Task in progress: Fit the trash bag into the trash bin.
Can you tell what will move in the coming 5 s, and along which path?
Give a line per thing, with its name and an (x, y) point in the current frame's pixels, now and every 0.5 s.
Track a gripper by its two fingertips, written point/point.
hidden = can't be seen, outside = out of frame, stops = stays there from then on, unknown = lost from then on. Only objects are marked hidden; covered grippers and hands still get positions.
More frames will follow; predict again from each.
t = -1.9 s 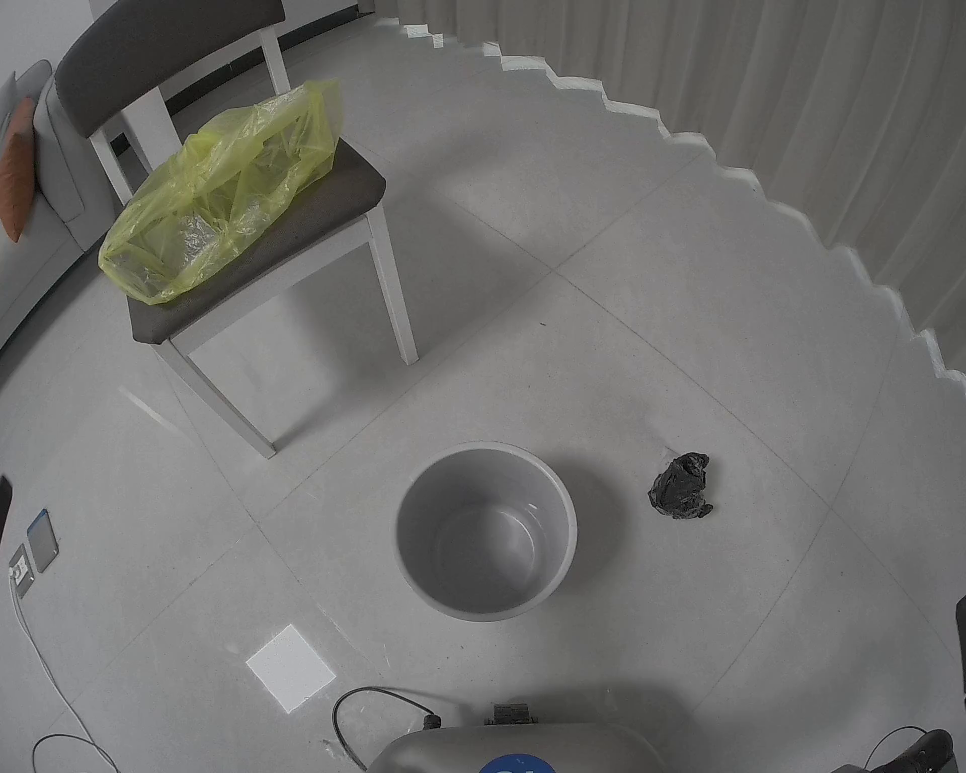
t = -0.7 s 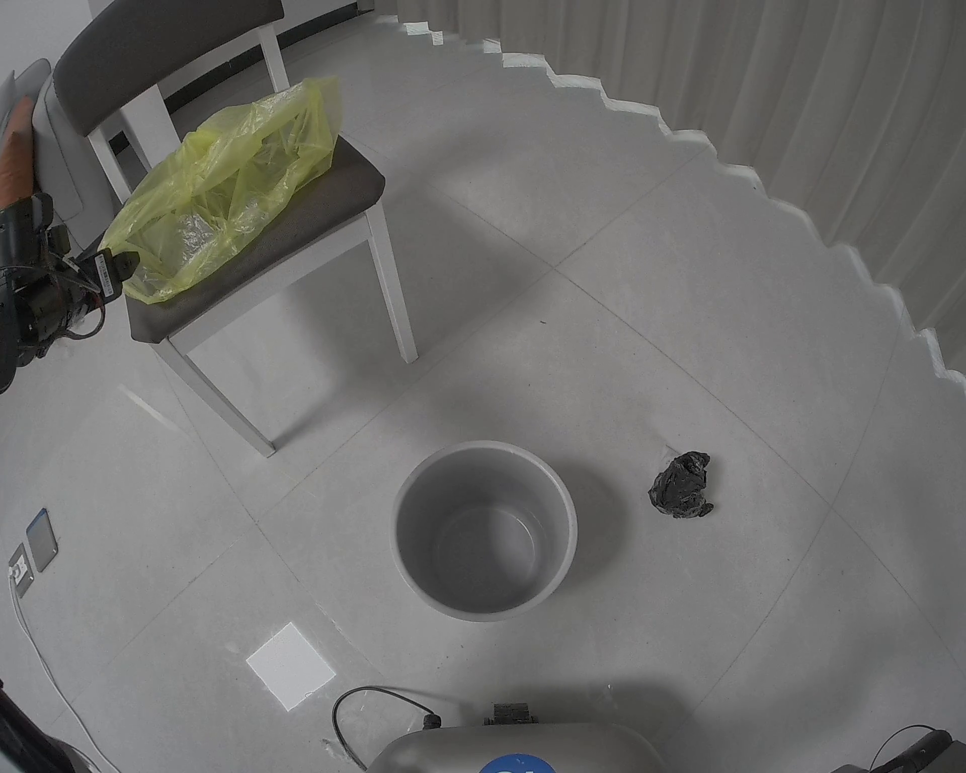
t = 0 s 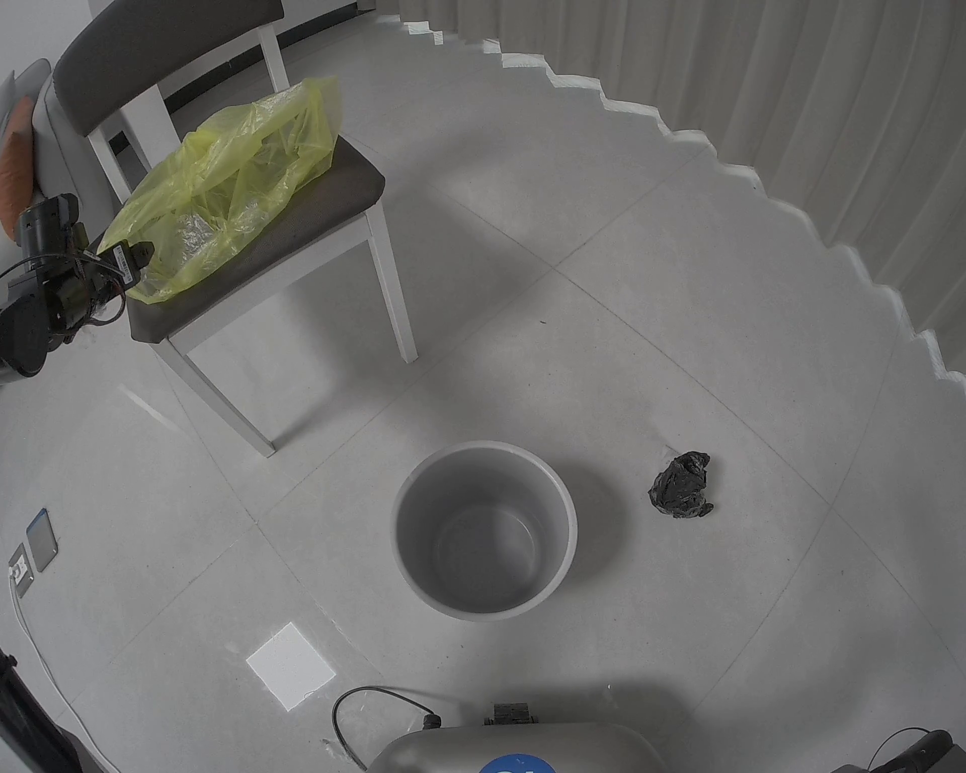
yellow plastic trash bag: (223, 192) (222, 195) (232, 185) (260, 159) (321, 168) (383, 266) (427, 352) (430, 335) (430, 335) (436, 331) (458, 360)
robot's left gripper: (91, 287)/(148, 254) (107, 292)/(149, 267) (134, 265)/(137, 263) (184, 226)/(188, 226) (243, 206)/(246, 209) (263, 188)/(267, 193) (270, 264)/(273, 273) (257, 236)/(260, 245) (241, 184)/(243, 192) (264, 210)/(267, 219) (280, 278)/(284, 284)
robot's right gripper: outside outside outside (965, 249)/outside (889, 219)/(916, 216) (794, 191)/(831, 199) (720, 185)/(764, 191) (663, 316)/(711, 300) (640, 384)/(691, 356) (655, 367)/(707, 339) (676, 368)/(679, 366)

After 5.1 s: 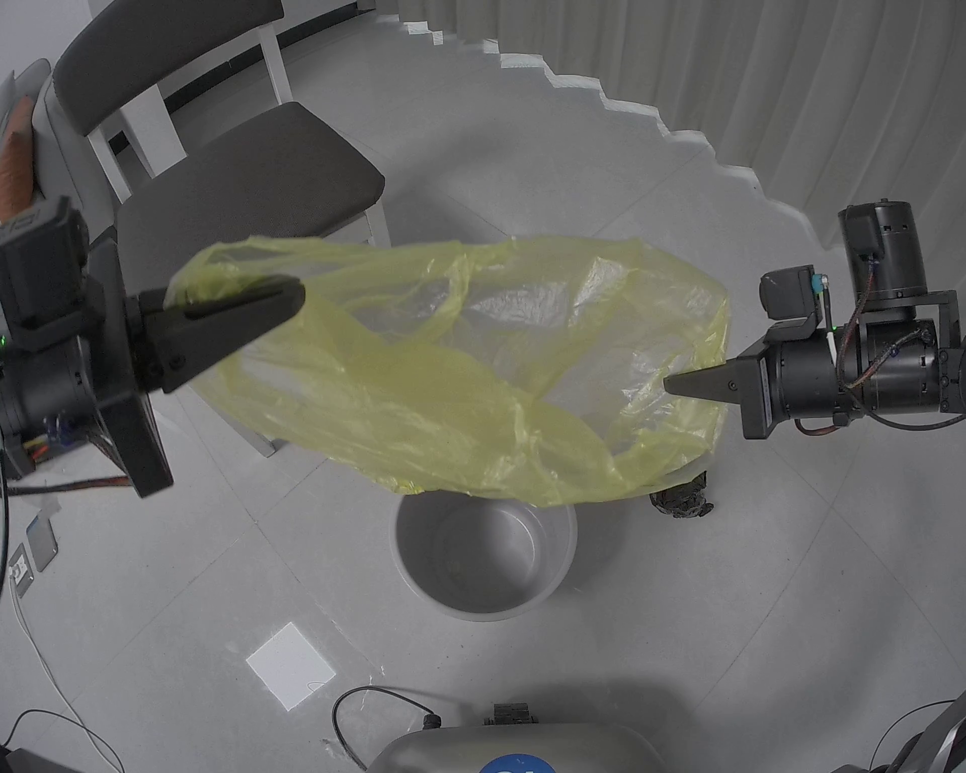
yellow plastic trash bag: (463, 367) (489, 433) (521, 468) (509, 470) (497, 471) (493, 476) (489, 481) (485, 486) (492, 487) stops
robot's left gripper: (287, 311)/(291, 317) (343, 369)/(347, 372) (406, 483)/(411, 486) (398, 491)/(402, 493) (386, 482)/(390, 483) (358, 472)/(361, 473) (373, 472)/(376, 473) (370, 497)/(373, 498) (380, 484)/(383, 484) stops
robot's right gripper: (673, 375)/(676, 373) (650, 426)/(652, 424) (645, 445)/(648, 444) (636, 440)/(639, 439) (611, 432)/(613, 432) (582, 433)/(584, 432) (604, 428)/(606, 427) (597, 463)/(610, 459) (620, 459)/(668, 441) (577, 487)/(615, 423) (531, 554)/(562, 485)

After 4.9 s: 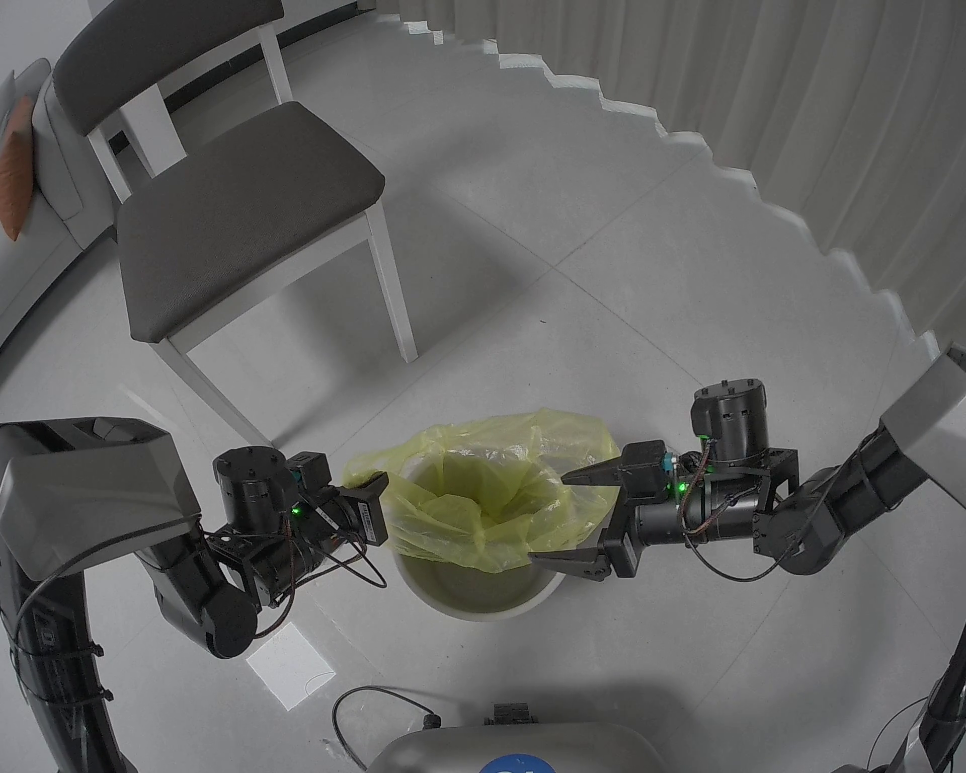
yellow plastic trash bag: (492, 488) (494, 489) (492, 488) (490, 490) (488, 492) (486, 494) (481, 502) (475, 512) (474, 525) stops
robot's left gripper: (384, 482)/(388, 482) (392, 483)/(396, 484) (394, 475)/(397, 475) (405, 481)/(409, 482) (407, 482)/(411, 482) (406, 483)/(410, 484) (397, 506)/(401, 507) (334, 512)/(400, 520) (306, 506)/(370, 511) (305, 498)/(369, 502) (302, 497)/(367, 501)
robot's right gripper: (538, 544)/(570, 474) (504, 594)/(530, 519) (501, 610)/(522, 536) (493, 594)/(514, 518) (483, 580)/(505, 503) (483, 562)/(485, 553) (475, 573)/(476, 570) (479, 580)/(480, 577) (474, 610)/(475, 606) (475, 630)/(480, 601) (468, 650)/(484, 577)

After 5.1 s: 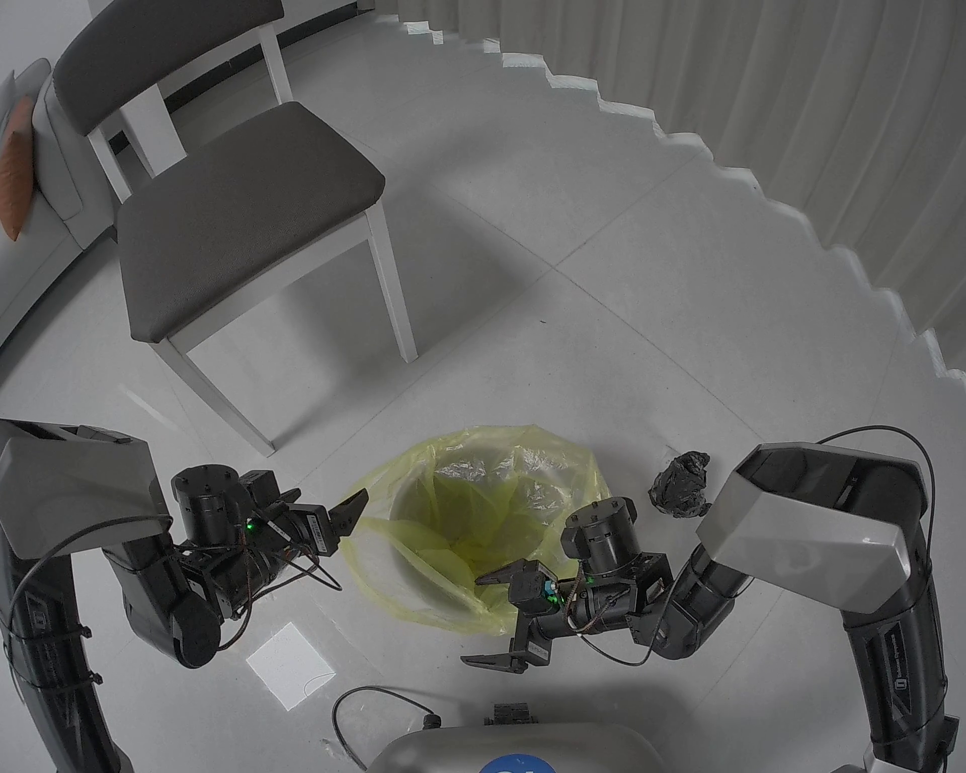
robot's left gripper: (302, 496)/(366, 500) (304, 496)/(369, 500) (304, 495)/(369, 499) (307, 496)/(372, 505) (315, 514)/(381, 531) (325, 521)/(391, 539) (332, 529)/(397, 547) (353, 555)/(356, 556) (358, 567)/(361, 568) stops
robot's right gripper: (467, 647)/(483, 575) (473, 625)/(473, 622) (469, 650)/(470, 644) (460, 673)/(473, 596) (469, 674)/(484, 589) (619, 524)/(662, 454) (704, 480)/(748, 438) (685, 498)/(729, 455) (660, 484)/(703, 447) (592, 468)/(637, 446) (567, 490)/(611, 467)

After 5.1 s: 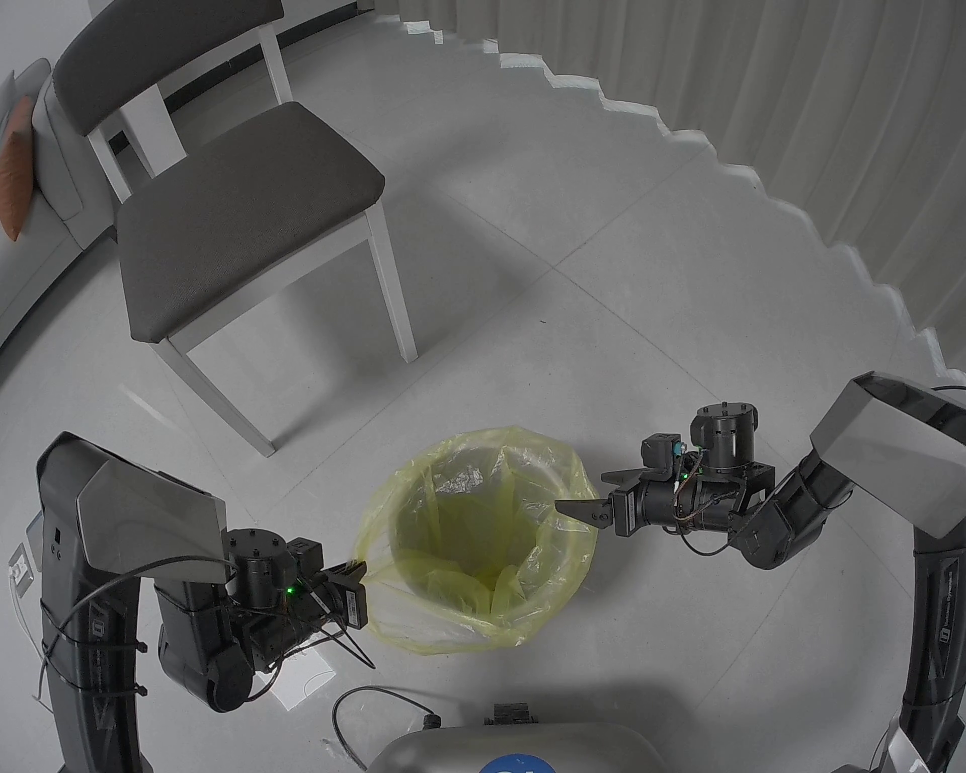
yellow plastic trash bag: (478, 540) (479, 549) (481, 563) (491, 537) (488, 550) (488, 542) (488, 534) (488, 529) (488, 533) stops
robot's left gripper: (362, 570)/(365, 572) (362, 572)/(365, 573) (359, 597)/(363, 598) (368, 571)/(371, 572) (362, 589)/(365, 590) (361, 592)/(364, 593) (356, 566)/(359, 567) (353, 561)/(356, 562) (354, 568)/(357, 569) (345, 573)/(366, 578) (320, 571)/(382, 586)
robot's right gripper: (565, 495)/(609, 472) (585, 498)/(588, 496) (596, 529)/(598, 528) (619, 502)/(621, 501) (619, 516)/(621, 515) (625, 516)/(627, 514) (626, 503)/(628, 502) (625, 506)/(627, 505) (619, 509)/(660, 485) (634, 466)/(677, 439) (572, 451)/(618, 422)

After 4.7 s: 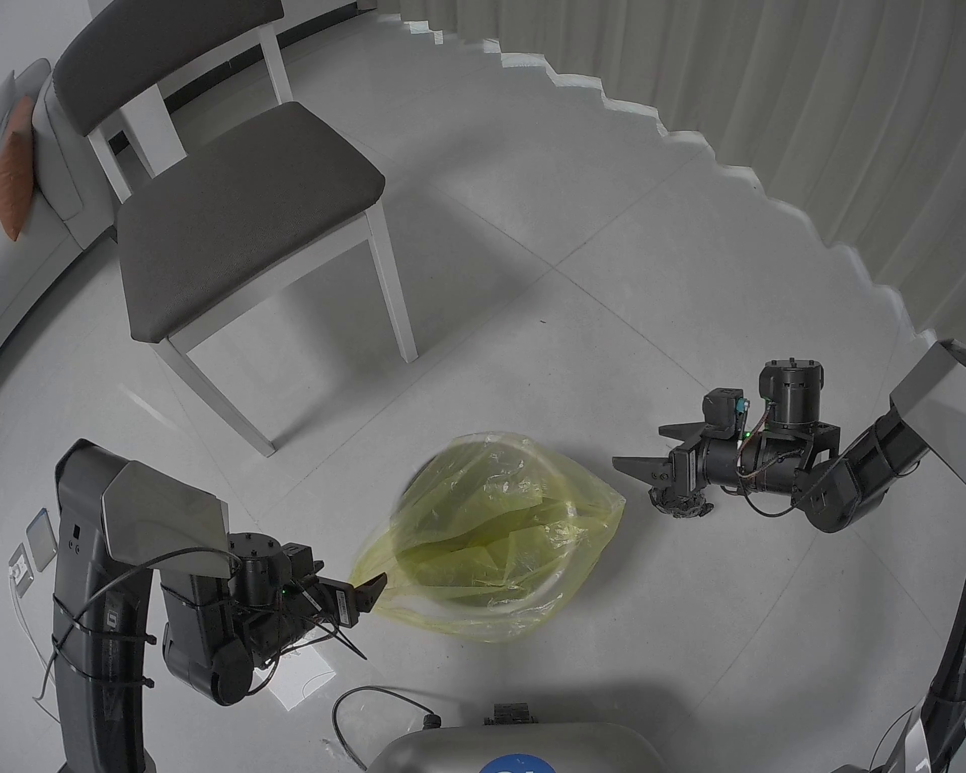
robot's left gripper: (325, 569)/(385, 584) (315, 571)/(377, 586) (318, 556)/(379, 568) (323, 562)/(384, 575) (298, 544)/(360, 550) (277, 526)/(338, 527) (271, 512)/(332, 512) (272, 509)/(333, 509) (273, 501)/(334, 502) (300, 505)/(362, 517) (366, 514)/(427, 546)
robot's right gripper: (622, 452)/(666, 426) (530, 477)/(577, 441) (501, 529)/(546, 485) (508, 542)/(545, 495) (522, 551)/(557, 489) (525, 562)/(555, 491) (498, 467)/(542, 436) (493, 463)/(533, 439) (486, 523)/(522, 489) (486, 548)/(520, 504) (618, 431)/(656, 400)

